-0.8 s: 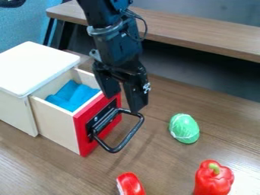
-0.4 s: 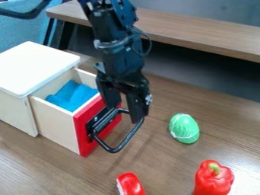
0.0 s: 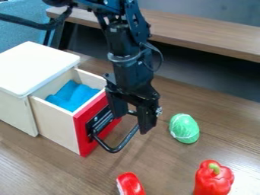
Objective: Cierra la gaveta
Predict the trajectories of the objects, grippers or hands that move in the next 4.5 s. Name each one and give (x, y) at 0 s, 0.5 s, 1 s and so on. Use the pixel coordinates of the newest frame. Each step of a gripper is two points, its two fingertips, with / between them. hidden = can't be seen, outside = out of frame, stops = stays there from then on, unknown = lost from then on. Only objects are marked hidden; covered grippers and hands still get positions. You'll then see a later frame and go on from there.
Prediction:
wooden drawer with red front: (78, 111) (78, 111) (76, 110) (69, 108) (63, 105) (55, 101) (49, 97) (43, 94) (39, 92) (38, 91)
blue cloth: (72, 98) (72, 98) (70, 97) (64, 95) (57, 93) (49, 89) (43, 87) (38, 85) hidden hidden
black robot gripper: (120, 116)/(146, 131) (112, 119)/(139, 131) (105, 120)/(131, 129) (96, 118)/(122, 126) (88, 116)/(113, 123) (75, 112)/(100, 119) (66, 108)/(91, 116) (58, 105)/(83, 114) (57, 106)/(81, 115) (64, 108)/(89, 118)

